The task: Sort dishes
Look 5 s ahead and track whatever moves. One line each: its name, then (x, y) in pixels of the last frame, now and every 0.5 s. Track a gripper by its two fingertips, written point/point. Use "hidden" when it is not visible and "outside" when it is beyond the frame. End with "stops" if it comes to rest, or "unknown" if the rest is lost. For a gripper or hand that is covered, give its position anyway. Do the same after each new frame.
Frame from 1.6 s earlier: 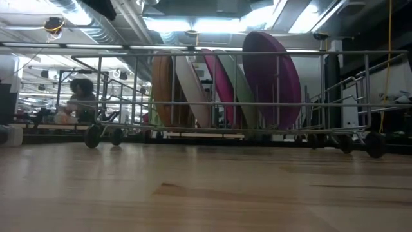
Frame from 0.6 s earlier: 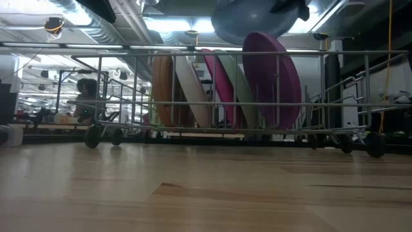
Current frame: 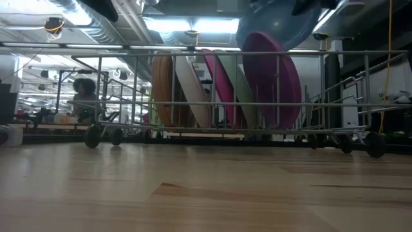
blue patterned plate: (279, 21) (289, 19) (298, 17) (304, 26) (310, 35) (314, 42) (311, 47) (307, 51) (307, 50) (305, 52) (301, 58)
robot's right gripper: (293, 15)/(294, 17) outside (314, 2)/(316, 4) (317, 3)/(320, 4) (325, 30)/(327, 31) (327, 29)/(330, 30) (322, 35)/(325, 36) (315, 45)/(319, 45) (321, 42)/(326, 43) (313, 38)/(322, 40) (305, 32)/(317, 36)

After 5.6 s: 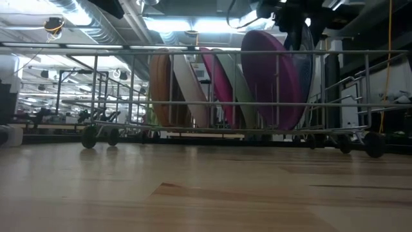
blue patterned plate: (294, 73) (290, 77) (284, 79) (276, 81) (271, 81) stops
wheeled wire dish rack with plates: (230, 99) (230, 99) (229, 99) (227, 99) (224, 99) (223, 99) stops
robot's left gripper: (125, 16)/(124, 18) (125, 16)/(124, 18) (125, 16)/(124, 18) (125, 15)/(124, 18) (125, 15)/(124, 18) outside (91, 27)/(91, 25) outside outside (92, 16)/(87, 10) (97, 35)/(93, 30)
robot's right gripper: (297, 51)/(309, 53) (295, 55)/(307, 57) (291, 53)/(312, 56) (272, 48)/(295, 56) (259, 30)/(279, 41) outside outside (332, 3)/(336, 21) (338, 37)/(340, 54) (346, 40)/(345, 54) (348, 56)/(345, 73)

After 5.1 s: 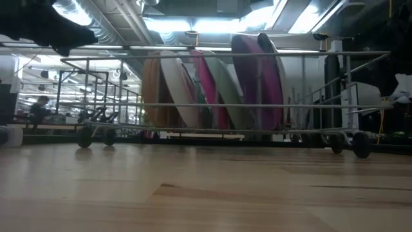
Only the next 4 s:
blue patterned plate: (270, 81) (262, 77) stops
wheeled wire dish rack with plates: (221, 100) (210, 97) stops
robot's left gripper: (98, 39)/(95, 34) (100, 50)/(98, 45) (100, 54)/(99, 47) (94, 71)/(93, 67) stops
robot's right gripper: (347, 57)/(343, 75) outside/(351, 15) (372, 26)/(347, 50) (361, 38)/(341, 57) (341, 53)/(333, 64) stops

